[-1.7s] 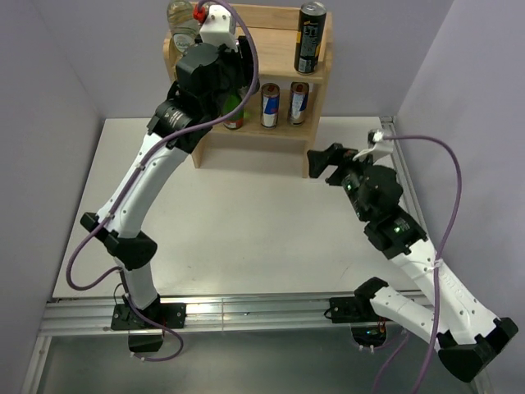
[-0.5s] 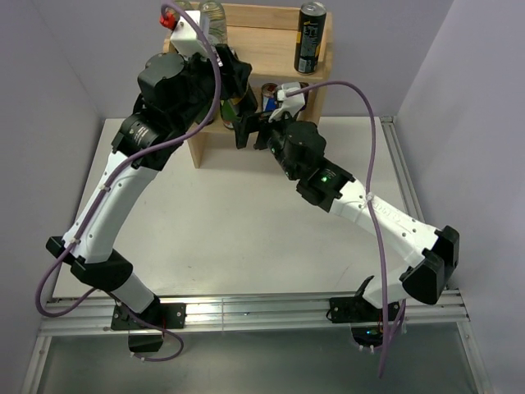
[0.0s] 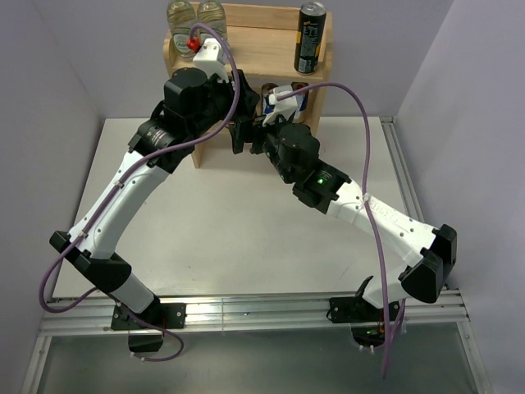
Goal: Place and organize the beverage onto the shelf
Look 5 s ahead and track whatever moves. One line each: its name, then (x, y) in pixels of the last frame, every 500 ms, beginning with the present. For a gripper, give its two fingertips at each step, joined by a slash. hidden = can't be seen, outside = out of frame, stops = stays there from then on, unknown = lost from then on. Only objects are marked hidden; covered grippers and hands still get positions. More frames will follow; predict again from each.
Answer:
black can with yellow band: (244, 110) (245, 112) (247, 112) (242, 83) (248, 44) (256, 30) (255, 30) (250, 20) (272, 23) (275, 32) (276, 35)
robot's left gripper: (238, 94)/(259, 96) (241, 100)/(261, 102) (232, 94)/(263, 98) (149, 94)/(182, 99) (151, 158)/(183, 160) (155, 171)/(187, 173) (168, 170)/(200, 171) (165, 174)/(196, 175) stops
robot's right gripper: (231, 125)/(263, 117) (235, 128)/(258, 121) (231, 133)/(254, 125) (234, 114)/(257, 108) (243, 48)/(267, 46) (247, 44)/(271, 44) (243, 49)/(268, 48) (237, 35)/(261, 36) (258, 33)/(282, 36) (259, 45)/(282, 49) (260, 48)/(283, 52)

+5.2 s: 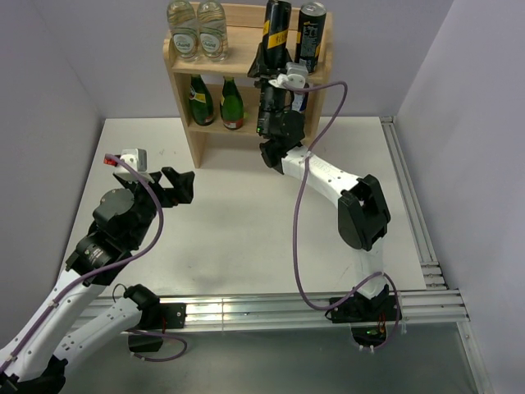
black can with yellow band: (276, 35) (247, 59) (243, 91) (255, 126) (261, 149) (257, 156) (251, 162) (249, 165) (245, 171) (248, 215) (248, 250)
robot's left gripper: (161, 173)/(192, 172) (159, 173)/(190, 172) (160, 173)/(191, 172) (195, 154)/(218, 159) (224, 136)/(233, 149) (232, 141)/(242, 150) (235, 144)/(247, 151) (241, 141)/(251, 146) (238, 142)/(248, 146) (230, 143)/(242, 148) (236, 150)/(236, 150)
robot's right gripper: (259, 46)/(282, 51) (233, 65)/(257, 65) (231, 98)/(254, 96) (243, 144)/(269, 141) (250, 164)/(274, 160) (243, 172)/(267, 167) (241, 178)/(265, 172) (237, 181)/(262, 175) (231, 181)/(255, 176) (217, 179)/(251, 171) (211, 173)/(247, 164)

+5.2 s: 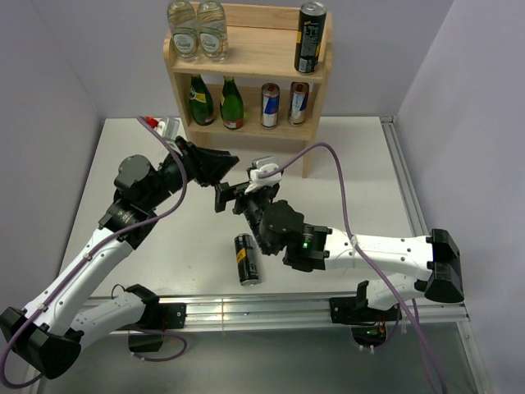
black can with yellow band: (246, 259) (247, 259) (247, 259) (249, 259) (253, 258) (257, 246) (262, 169) (246, 34) (267, 34) (268, 32) (271, 33)
robot's left gripper: (229, 155)/(238, 159) (217, 217)/(239, 217) (222, 258)/(247, 256) (240, 253)/(266, 252) (237, 262)/(264, 263) (251, 251)/(268, 252) (260, 160)/(281, 163) (229, 24)/(256, 23) (256, 26)/(280, 28) (258, 21)/(281, 24) (262, 23)/(291, 27)
robot's right gripper: (216, 176)/(251, 167) (263, 190)/(293, 189) (277, 209)/(306, 209) (285, 214)/(314, 215) (288, 216)/(316, 217) (298, 213)/(326, 216) (299, 211)/(327, 213) (293, 212)/(321, 213) (284, 220)/(311, 220) (279, 223)/(306, 222) (278, 223)/(305, 223)

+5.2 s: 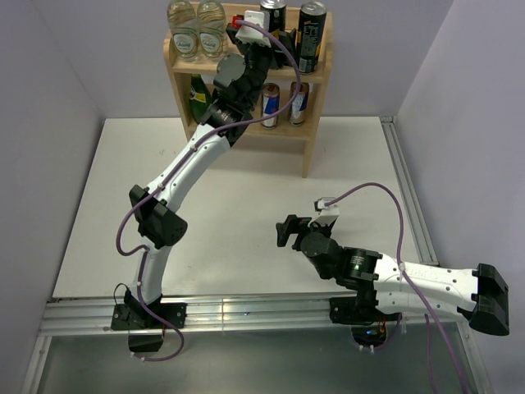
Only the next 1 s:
robot's left gripper: (262, 25)/(295, 30) (256, 42)/(291, 48) (236, 80)/(273, 87)

